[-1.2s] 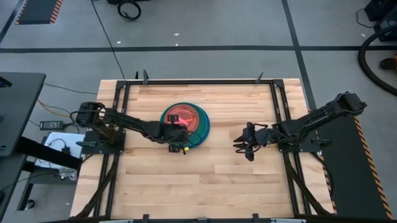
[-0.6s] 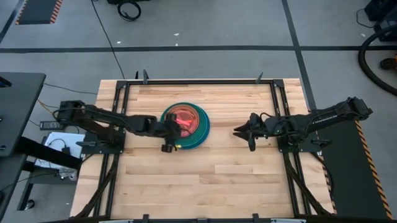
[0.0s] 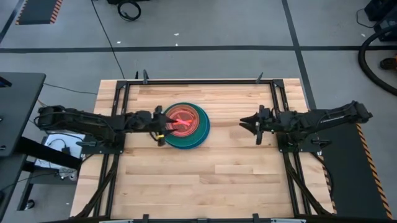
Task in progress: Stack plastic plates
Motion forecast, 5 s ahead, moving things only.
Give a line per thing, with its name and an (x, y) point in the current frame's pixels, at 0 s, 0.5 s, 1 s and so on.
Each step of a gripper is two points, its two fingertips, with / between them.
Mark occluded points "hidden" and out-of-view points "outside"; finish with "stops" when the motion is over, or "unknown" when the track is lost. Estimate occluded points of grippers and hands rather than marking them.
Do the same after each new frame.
robot's left gripper: (178, 122)/(179, 129) (175, 119)/(177, 127) (162, 114)/(163, 120) (151, 111)/(153, 116) (153, 116)/(154, 121) stops
robot's right gripper: (239, 124)/(239, 120) (243, 116)/(244, 112) (248, 114)/(249, 110) (254, 110)/(255, 107) stops

